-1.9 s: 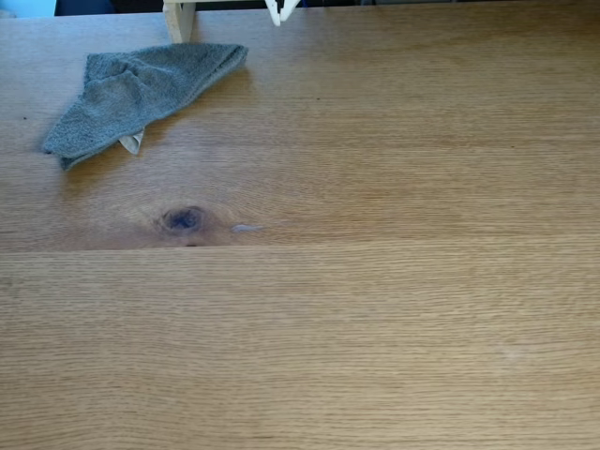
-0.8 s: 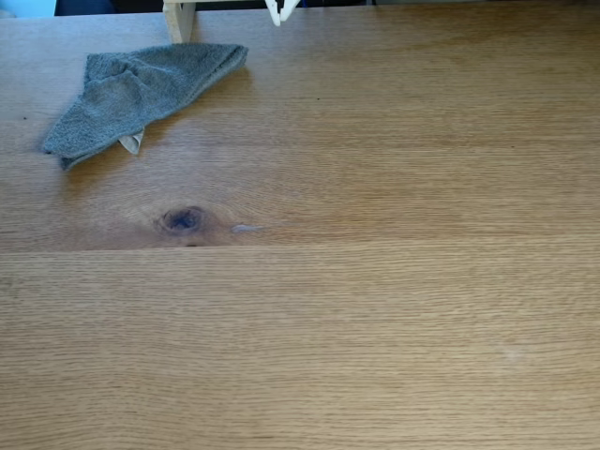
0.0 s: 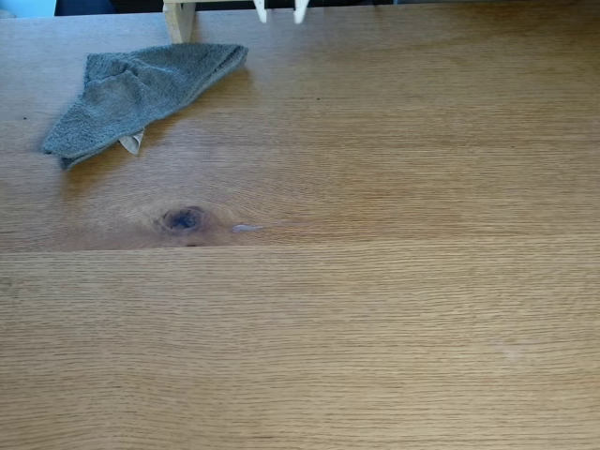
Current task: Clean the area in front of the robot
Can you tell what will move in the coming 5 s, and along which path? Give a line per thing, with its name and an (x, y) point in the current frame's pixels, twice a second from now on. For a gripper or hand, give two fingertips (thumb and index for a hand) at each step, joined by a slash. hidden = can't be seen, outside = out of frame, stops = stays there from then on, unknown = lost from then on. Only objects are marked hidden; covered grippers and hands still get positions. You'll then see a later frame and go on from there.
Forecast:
grey cleaning cloth: (138, 97) (138, 97) (138, 97) (138, 97) (137, 104) (148, 116) (211, 124) (274, 133) (294, 175) (285, 240) (223, 282)
white robot gripper: (263, 22)/(298, 22) (279, 44)/(350, 37) (212, 57)/(283, 59) (144, 69)/(217, 80) (123, 86)/(179, 98) (142, 101)/(175, 109) (199, 100)/(232, 107) (256, 99)/(288, 104) (276, 140)/(307, 144) (270, 208)/(299, 213) (208, 250)/(237, 258)
human hand: outside outside outside (465, 3)/(457, 13) (474, 21)/(466, 32) (487, 46)/(478, 58) outside outside outside outside (598, 138)/(598, 155)

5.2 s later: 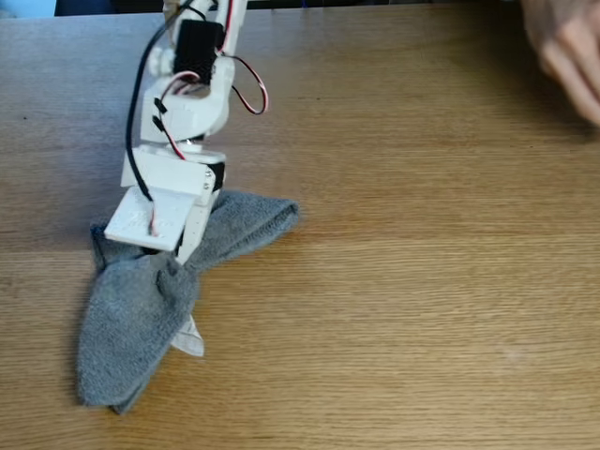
grey cleaning cloth: (165, 285) (331, 243) (370, 267) (227, 243) (238, 192) (370, 188) (296, 231) (253, 221) (216, 158) (281, 117) (176, 90)
white robot gripper: (150, 251)/(180, 262) (318, 215)/(349, 217) (355, 240)/(388, 239) (208, 219)/(240, 225) (221, 172)/(251, 179) (353, 158)/(384, 158) (274, 204)/(306, 208) (234, 199)/(265, 205) (201, 136)/(230, 143) (268, 88)/(298, 93) (168, 52)/(196, 62)
human hand: (598, 108)/(598, 125) outside (598, 131)/(598, 150) (598, 77)/(598, 92) outside outside outside (598, 86)/(598, 101) (598, 37)/(598, 53) outside outside

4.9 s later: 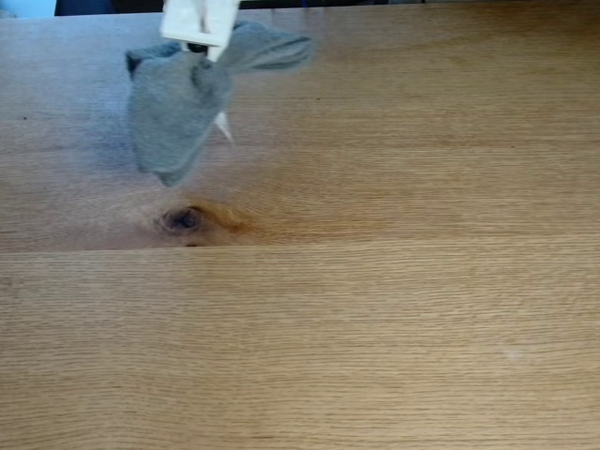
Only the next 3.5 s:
grey cleaning cloth: (191, 92) (144, 93) (146, 107) (153, 113) stops
white robot gripper: (185, 52)/(213, 61) (132, 62)/(160, 72) (129, 79)/(176, 92) (173, 69)/(230, 83) (282, 30)/(296, 28) (313, 27)/(319, 23) (310, 23)/(316, 19) (306, 22)/(311, 18)

